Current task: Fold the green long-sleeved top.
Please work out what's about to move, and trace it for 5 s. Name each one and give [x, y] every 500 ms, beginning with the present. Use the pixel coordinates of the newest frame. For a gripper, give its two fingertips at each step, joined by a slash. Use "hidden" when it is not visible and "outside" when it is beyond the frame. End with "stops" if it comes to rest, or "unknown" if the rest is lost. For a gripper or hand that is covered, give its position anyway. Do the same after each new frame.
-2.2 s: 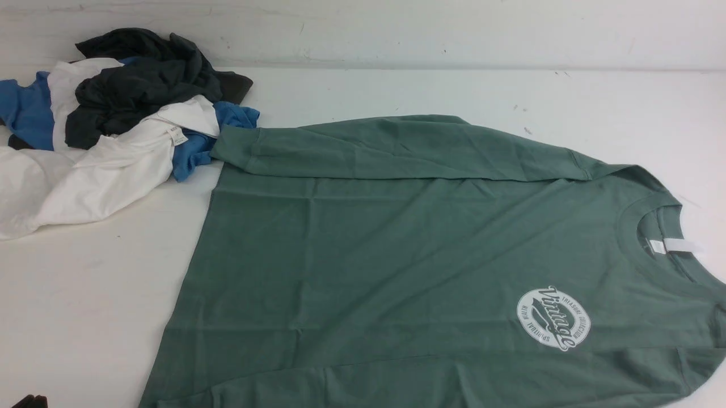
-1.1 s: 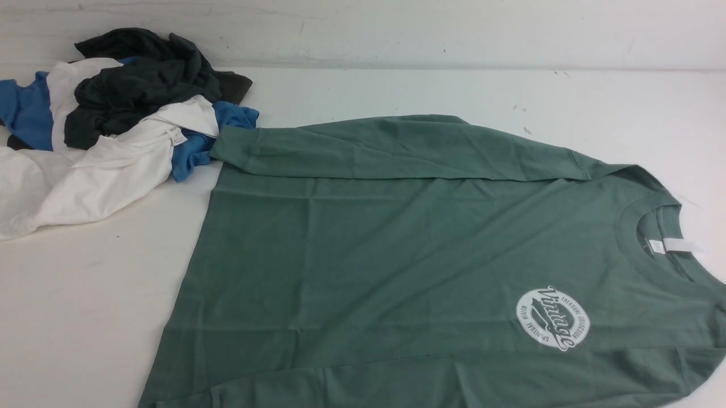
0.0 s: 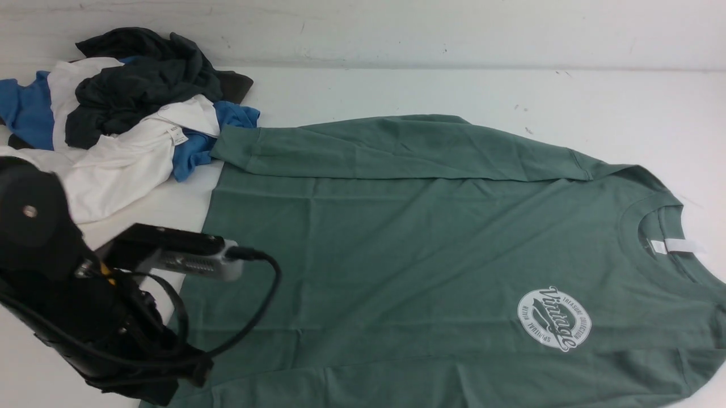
green long-sleeved top: [431, 279] [431, 279] [431, 279] [431, 279] [430, 278] [420, 270] stops
robot's left gripper: [163, 389]/[163, 389] [144, 392]/[144, 392] [150, 404]/outside [159, 403]/outside [166, 391]/[167, 391] [167, 140]/[169, 141] [204, 155]/[205, 155] [219, 185]/[220, 185] [196, 174]/[210, 178] [190, 194]/[191, 194] [196, 344]/[196, 344]
robot's right gripper: outside outside [709, 340]/[709, 340] [704, 340]/[704, 340] [703, 340]/[704, 340] [703, 315]/[703, 315] [703, 309]/[703, 309] [700, 352]/[700, 352] [693, 338]/[693, 337] [587, 343]/[592, 339] [482, 365]/[513, 335]

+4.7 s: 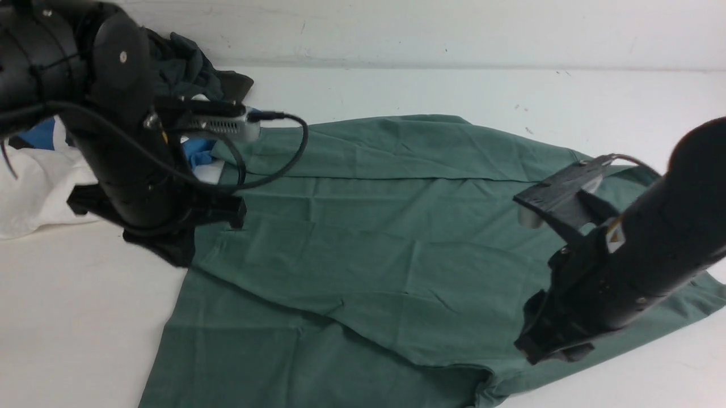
green long-sleeved top: [415, 269] [415, 269] [418, 271] [421, 273] stops
robot's left gripper: [187, 258]/[187, 258] [198, 367]/[198, 367] [200, 376]/[200, 376] [200, 376]/[200, 376] [199, 378]/[199, 378] [167, 362]/[167, 362] [168, 166]/[168, 166] [216, 132]/[234, 130] [221, 156]/[244, 154] [241, 134]/[242, 134] [236, 86]/[238, 86]
robot's right gripper: [530, 349]/[550, 332] [477, 373]/[508, 344] [492, 368]/[500, 360] [538, 386]/[540, 384] outside outside/[583, 396] [580, 301]/[580, 301] [570, 308]/[571, 308] [569, 309]/[570, 309] [568, 309]/[568, 309] [611, 281]/[611, 281]

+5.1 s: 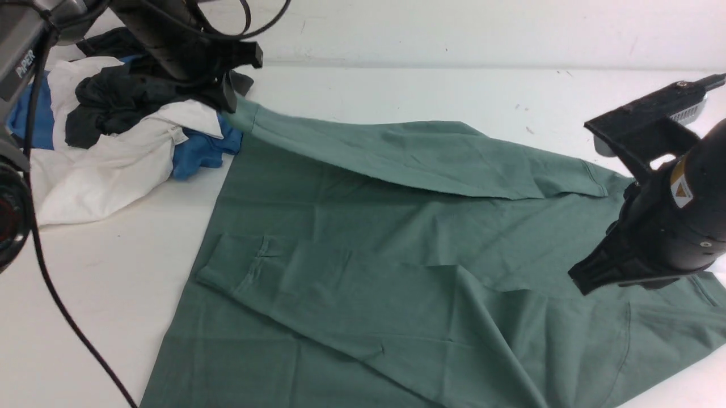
green long-sleeved top: [425, 278] [422, 288] [422, 288] [422, 288] [422, 288] [418, 292] [413, 296] [408, 301] [404, 306] [417, 261] [404, 230]
robot's left gripper: [233, 104]/[234, 104] [183, 257]/[185, 257] [181, 294]/[201, 294] outside outside outside outside outside outside [135, 206]/[137, 205] [190, 144]/[191, 143]
robot's right gripper: [618, 275]/[619, 275] [618, 279]/[618, 279] [598, 284]/[598, 284] [597, 284]/[597, 284] [592, 279]/[592, 279] [597, 290]/[597, 290] outside outside outside [552, 251]/[555, 248] [498, 162]/[501, 160]

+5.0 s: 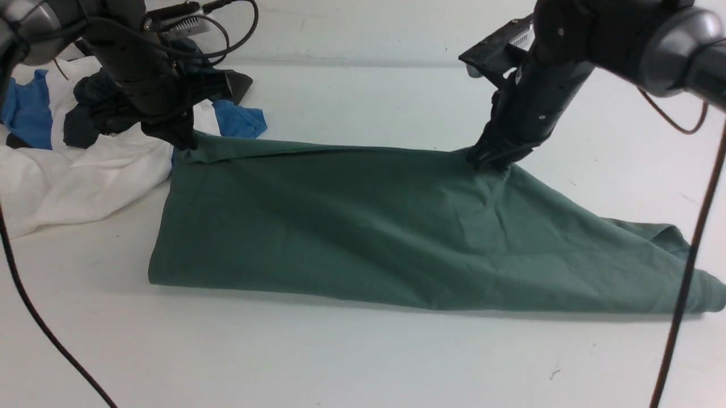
green long-sleeved top: [404, 230] [408, 227] [408, 227] [408, 227] [408, 227] [408, 227] [400, 223] [400, 223] [374, 185] [382, 192] [388, 198]
robot's left gripper: [190, 144]/[191, 143] [199, 163]/[205, 161] [177, 129]/[197, 126] [198, 148]/[208, 148] [205, 158]/[231, 157] [221, 164]/[223, 164] [210, 131]/[212, 131] [210, 129]/[212, 129] [179, 94]/[181, 94] [178, 127]/[197, 128] [174, 97]/[179, 98]
robot's right gripper: [498, 162]/[501, 160] [460, 171]/[466, 166] [463, 154]/[499, 135] [467, 149]/[499, 133] [463, 149]/[494, 133] [461, 146]/[492, 130] [467, 145]/[499, 136] [451, 165]/[456, 163] [440, 102]/[442, 102] [422, 124]/[445, 118] [478, 68]/[504, 59]

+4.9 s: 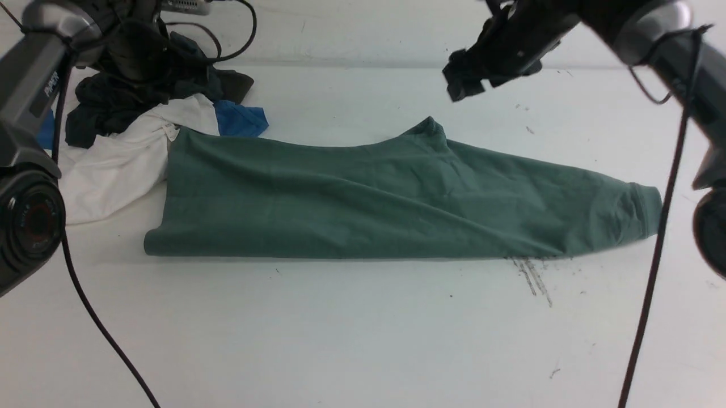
green long-sleeved top: [388, 198] [388, 198] [388, 198] [392, 198] [396, 201] [398, 203] [400, 205] [430, 222] [440, 228] [424, 237] [420, 240]
robot's left gripper: [153, 96]/[170, 98] [255, 159]/[255, 159] [246, 225]/[246, 225] [246, 227]/[246, 227] [247, 221]/[247, 221] [236, 127]/[236, 127] [232, 102]/[232, 102] [208, 147]/[208, 147] [241, 208]/[241, 208] [224, 271]/[224, 271] [206, 250]/[206, 250]
robot's right gripper: [456, 92]/[489, 79] [644, 143]/[644, 143] [650, 189]/[683, 197] [651, 202]/[653, 202] [665, 215]/[677, 218] [664, 140]/[696, 142] [588, 227]/[588, 227] [651, 264]/[651, 264] [686, 223]/[686, 223] outside [686, 223]/outside

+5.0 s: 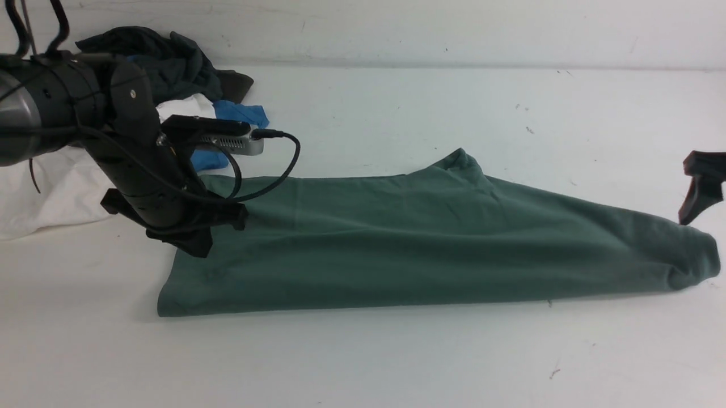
green long-sleeved top: [420, 240] [417, 240] [476, 235] [420, 235] [371, 240] [353, 245] [352, 248] stops
robot's left gripper: [206, 250]/[206, 250] [178, 202]/[178, 202] [148, 195]/[148, 195] [121, 185]/[121, 185] [119, 182]/[119, 182] [117, 188]/[117, 188] [115, 188]/[115, 188] [163, 229]/[163, 229] [195, 262]/[215, 261] [213, 276]/[243, 271] [226, 225]/[228, 225]
robot's right gripper: [686, 223]/outside [643, 249]/[676, 253] [722, 187]/outside [493, 101]/[501, 102] [317, 197]/[325, 197] [280, 196]/[294, 199] [246, 198]/[292, 211] [450, 154]/[453, 153] [489, 195]/[489, 195] [479, 196]/[479, 196] [479, 196]/[479, 196]

